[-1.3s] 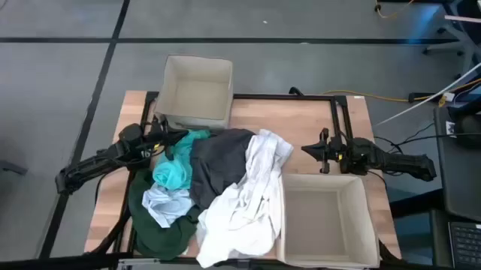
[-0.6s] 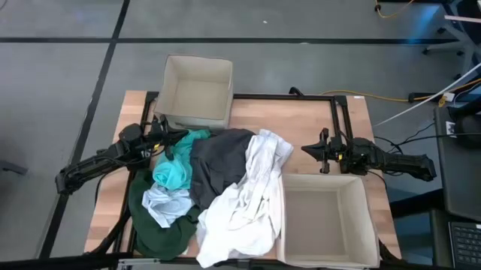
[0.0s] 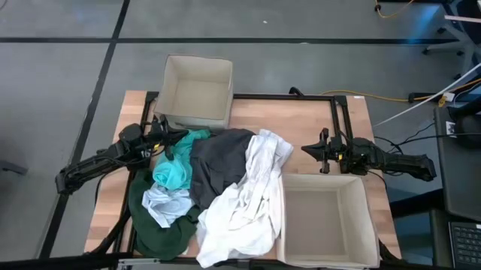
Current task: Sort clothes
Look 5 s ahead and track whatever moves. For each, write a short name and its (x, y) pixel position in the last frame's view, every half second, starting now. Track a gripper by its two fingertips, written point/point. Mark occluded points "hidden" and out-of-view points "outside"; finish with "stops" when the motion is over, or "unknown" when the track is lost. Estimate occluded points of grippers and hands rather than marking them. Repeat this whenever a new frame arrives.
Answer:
robot's left gripper: (189, 132)/(189, 132) (186, 128)/(186, 128) (181, 129)/(181, 129) (208, 118)/(208, 118) (230, 133)/(230, 133) (240, 155)/(240, 156) (223, 135)/(228, 144) (204, 140)/(212, 148) (213, 153)/(220, 161) (214, 161)/(219, 168) (218, 160)/(218, 160)
robot's right gripper: (301, 148)/(301, 148) (302, 145)/(302, 145) (305, 143)/(305, 142) (306, 142)/(306, 142) stops

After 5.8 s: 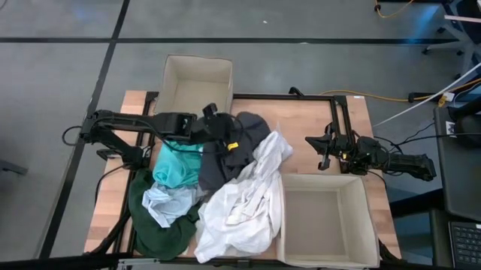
dark gray garment: (232, 149) (234, 131) (222, 102) (194, 78) (183, 77) (195, 89) (199, 93) stops
robot's left gripper: (236, 126)/(236, 126) (236, 107)/(237, 107) (220, 76)/(221, 76) (179, 38)/(179, 38) (189, 46)/(190, 47) (202, 70)/(203, 70) (201, 88)/(202, 89) (197, 93)/(202, 96) (192, 73)/(201, 79) (213, 80)/(219, 90) (226, 121)/(229, 133)

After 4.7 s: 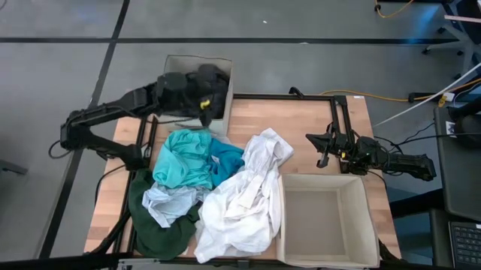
white shirt: (246, 202) (246, 202) (246, 202) (246, 202) (246, 202) (246, 202) (245, 202) (245, 201) (244, 196) (243, 190) (243, 189)
robot's left gripper: (220, 93)/(225, 104) (226, 135)/(228, 146) (231, 159)/(234, 170) (221, 166)/(224, 176) (226, 176)/(229, 186) (236, 189)/(237, 199) (235, 193)/(236, 198) (240, 193)/(240, 193) (239, 159)/(239, 159) (237, 135)/(237, 135) (240, 133)/(240, 133)
robot's right gripper: (306, 135)/(306, 135) (306, 135)/(306, 135) (306, 135)/(306, 135) (305, 136)/(306, 135) (305, 136)/(305, 136) (305, 137)/(305, 136) (304, 137)/(304, 137) (304, 137)/(304, 137) (304, 137)/(304, 137) (304, 137)/(304, 137) (317, 128)/(317, 128)

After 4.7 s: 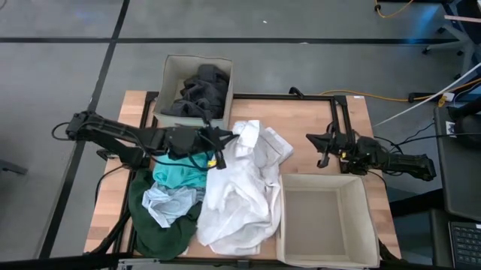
white shirt: (243, 188) (242, 190) (242, 192) (241, 193) (234, 195) (233, 195) (233, 193) (233, 192) stops
large beige fabric bin: (327, 221) (327, 221) (327, 221) (327, 221) (316, 217) (314, 214) stops
robot's left gripper: (239, 132)/(239, 132) (240, 137)/(240, 137) (236, 147)/(236, 148) (235, 152)/(236, 153) (235, 146)/(235, 147) (236, 146)/(236, 146) (221, 136)/(223, 145) (208, 172)/(210, 179) (219, 181)/(222, 187) (233, 157)/(236, 163) (239, 159)/(241, 165)
robot's right gripper: (306, 135)/(306, 135) (315, 127)/(315, 126) (280, 140)/(283, 126) (256, 161)/(251, 146) (245, 178)/(240, 163) (244, 174)/(240, 160) (242, 165)/(241, 164) (242, 153)/(242, 153) (246, 155)/(246, 149) (242, 169)/(240, 154) (231, 166)/(230, 156)

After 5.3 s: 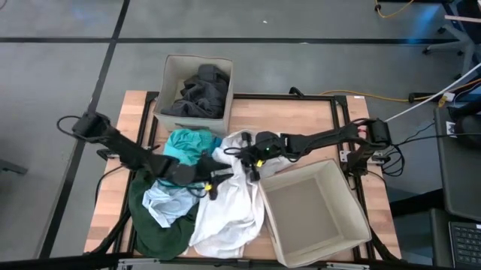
white shirt: (235, 190) (237, 169) (250, 129) (303, 98) (330, 108) (349, 127) (327, 140) (325, 156) (312, 185) (305, 194) (305, 198)
robot's left gripper: (230, 169)/(232, 176) (217, 174)/(221, 180) (217, 177)/(220, 184) (216, 177)/(219, 184) (216, 177)/(219, 184) (216, 177)/(219, 183) (216, 177)/(219, 183) (216, 177)/(219, 183) (216, 177)/(220, 183) (217, 173)/(221, 180) (218, 173)/(222, 179)
robot's right gripper: (231, 160)/(231, 159) (235, 131)/(235, 130) (265, 84)/(265, 83) (327, 50)/(327, 49) (382, 43)/(382, 41) (387, 78)/(385, 76) (332, 98)/(332, 96) (332, 131)/(331, 129) (322, 179)/(322, 177) (307, 201)/(307, 199) (319, 218)/(320, 209)

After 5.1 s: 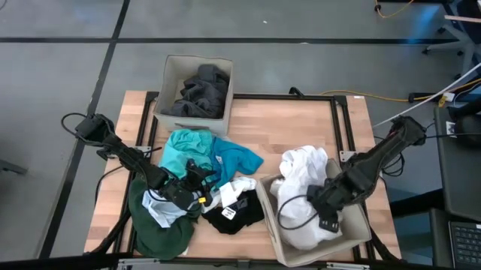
white shirt: (306, 199) (306, 200) (307, 202) (307, 203) (307, 204) (307, 205) (307, 205) (308, 206) (308, 206) (308, 207) (305, 210)
robot's right gripper: (322, 220)/(323, 210) (305, 154)/(311, 142) (301, 163)/(305, 152) (301, 157)/(301, 156) (309, 197)/(309, 196) (310, 218)/(310, 217) (315, 226)/(316, 222) (310, 179)/(312, 168) (303, 180)/(306, 164) (304, 183)/(304, 182) (304, 213)/(304, 212)

